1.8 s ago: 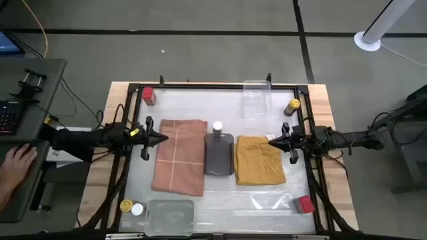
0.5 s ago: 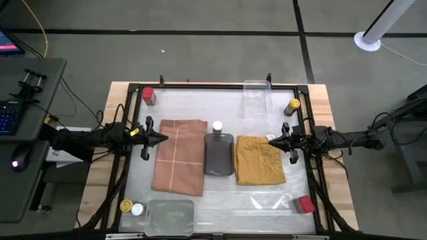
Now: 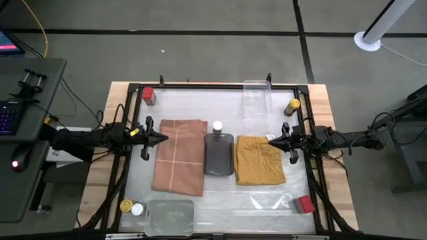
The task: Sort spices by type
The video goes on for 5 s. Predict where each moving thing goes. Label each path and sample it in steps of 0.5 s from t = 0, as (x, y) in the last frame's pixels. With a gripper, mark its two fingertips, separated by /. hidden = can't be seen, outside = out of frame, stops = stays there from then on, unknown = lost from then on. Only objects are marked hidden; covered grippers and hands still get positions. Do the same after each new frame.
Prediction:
robot's right gripper: (268, 143)/(268, 143) (268, 143)/(268, 143) (268, 143)/(268, 143) (272, 134)/(272, 134) (279, 108)/(279, 107) (281, 98)/(294, 96) (287, 100)/(302, 101) (289, 100)/(303, 102) (289, 102)/(303, 104) (285, 103)/(299, 106) (277, 103)/(291, 106)

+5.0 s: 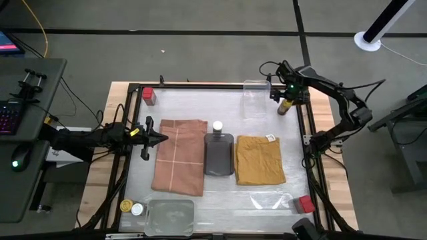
yellow-capped spice jar: (285, 106) (285, 106) (284, 106) (284, 107) (286, 107) (270, 77) (266, 87) (264, 90) stops
robot's right gripper: (277, 103)/(291, 106) (280, 101)/(292, 104) (280, 102)/(292, 104) (279, 106)/(289, 107) (282, 106)/(290, 106) (266, 79)/(274, 79) (259, 90)/(267, 87) stops

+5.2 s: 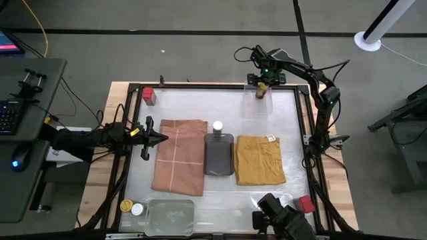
robot's left gripper: (168, 138)/(168, 138) (168, 138)/(168, 138) (168, 138)/(168, 138) (163, 130)/(163, 130) (171, 123)/(171, 125) (159, 164)/(157, 172) (133, 198)/(131, 209) (122, 206)/(117, 217) (127, 204)/(121, 220) (129, 208)/(124, 228) (129, 196)/(124, 216)
robot's right gripper: (257, 88)/(269, 88) (256, 87)/(269, 88) (261, 71)/(275, 70) (256, 77)/(269, 74) (252, 89)/(264, 84) (265, 119)/(276, 110) (257, 145)/(265, 134) (253, 151)/(260, 140) stops

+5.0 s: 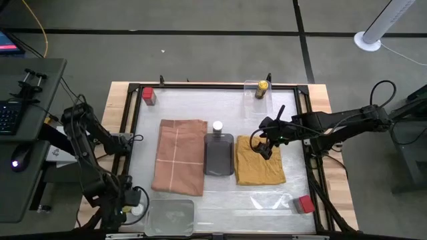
yellow-capped spice jar: (129, 205) hidden hidden hidden (147, 160) (192, 123) (215, 104) (217, 107) (216, 109) stops
robot's left gripper: (129, 196)/(124, 216) (130, 197)/(124, 216) (131, 197)/(128, 214) (122, 193)/(120, 204) (144, 153)/(147, 162) (194, 111)/(198, 119) (210, 98)/(213, 106) (215, 98)/(218, 107) (213, 104)/(216, 112) (212, 104)/(215, 113) (212, 99)/(216, 112)
robot's right gripper: (253, 148)/(260, 137) (253, 148)/(260, 137) (253, 148)/(260, 137) (253, 148)/(260, 136) (252, 135)/(262, 125) (254, 120)/(264, 114) (251, 109)/(263, 109) (248, 106)/(261, 105) (248, 105)/(261, 104) stops

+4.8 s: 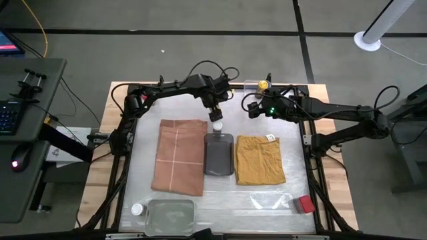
yellow-capped spice jar: (215, 111) (215, 111) (215, 111) (215, 111) (215, 111) (215, 112) (215, 112) (224, 105) (240, 92) (247, 88) (249, 89)
robot's left gripper: (213, 104)/(217, 115) (209, 95)/(210, 107) (195, 104)/(196, 115) (180, 117)/(184, 125) (180, 122)/(185, 131) (183, 111)/(188, 120) (183, 112)/(188, 120) (183, 111)/(188, 119) (183, 110)/(189, 117) stops
robot's right gripper: (248, 106)/(261, 103) (235, 106)/(245, 100) (213, 107)/(220, 99) (206, 106)/(212, 96) (210, 101)/(218, 93) (208, 103)/(218, 98) (208, 111)/(218, 105) (209, 112)/(216, 107) (231, 90)/(239, 84) (249, 81)/(258, 80) (248, 85)/(257, 85)

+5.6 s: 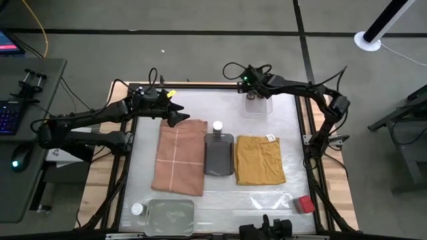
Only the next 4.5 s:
robot's left gripper: (184, 108)/(190, 116) (187, 106)/(191, 115) (211, 108)/(211, 123) (220, 115)/(220, 128) (220, 110)/(221, 124) (220, 110)/(220, 124) (223, 115)/(223, 128) (220, 121)/(221, 135) (220, 124)/(221, 136) (221, 125)/(221, 131)
robot's right gripper: (246, 86)/(258, 85) (247, 73)/(259, 73) (242, 82)/(253, 79) (242, 100)/(252, 95) stops

